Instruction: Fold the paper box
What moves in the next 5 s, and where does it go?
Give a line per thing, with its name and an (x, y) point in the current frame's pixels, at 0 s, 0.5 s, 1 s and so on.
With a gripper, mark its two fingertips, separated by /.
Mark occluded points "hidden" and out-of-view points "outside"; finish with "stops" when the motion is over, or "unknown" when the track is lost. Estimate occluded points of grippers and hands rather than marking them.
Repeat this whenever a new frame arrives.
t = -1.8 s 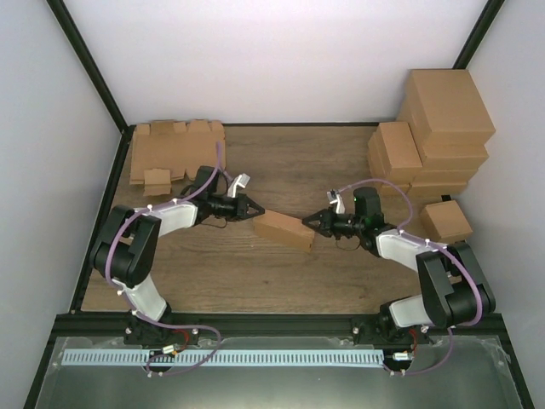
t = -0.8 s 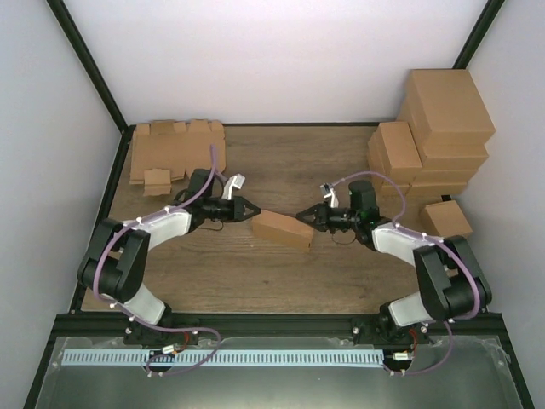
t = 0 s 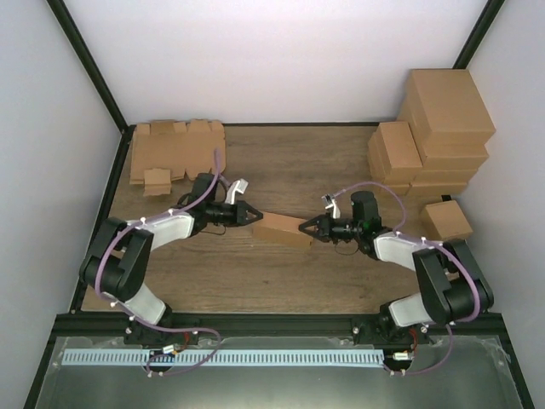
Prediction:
small brown cardboard box: (284, 230) (284, 230) (284, 230) (283, 235) (284, 247) (284, 251) (284, 251) (284, 251) (284, 251) (284, 249) (323, 202)
robot's left gripper: (262, 216)/(262, 215) (249, 213)/(259, 211) (249, 220)/(255, 219) (248, 228)/(254, 227) (233, 243)/(249, 235) (247, 254)/(255, 249) (252, 257)/(257, 254) (253, 257)/(255, 256) (252, 258)/(253, 257) (245, 264)/(255, 258) (238, 223)/(254, 221)
robot's right gripper: (300, 227)/(300, 227) (305, 211)/(315, 213) (308, 226)/(319, 228) (307, 240)/(315, 241) (308, 255)/(321, 257) (309, 248)/(322, 252) (306, 245)/(318, 250) (310, 243)/(323, 250) (308, 246)/(316, 253) (308, 246)/(314, 252) (321, 217)/(326, 226)

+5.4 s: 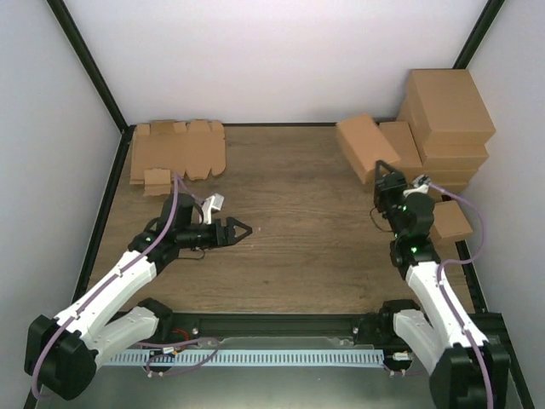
small brown cardboard box: (368, 148) (392, 137) (403, 133) (405, 137) (402, 138) stops
robot's left gripper: (235, 234)/(252, 231) (235, 238)/(252, 235) (236, 241)/(252, 238) (236, 243)/(252, 241) (236, 244)/(252, 241) (236, 245)/(253, 241) (232, 241)/(251, 240) (216, 216)/(240, 221) (191, 207)/(221, 211) (170, 199)/(203, 200) (153, 196)/(185, 193)
robot's right gripper: (380, 161)/(379, 174) (410, 149)/(405, 162) (410, 142)/(405, 155) (413, 144)/(409, 158) (417, 136)/(409, 162) (421, 140)/(413, 169) (420, 145)/(417, 175) (379, 180)/(403, 190) (371, 201)/(397, 206) (376, 207)/(405, 212) (376, 203)/(404, 209)

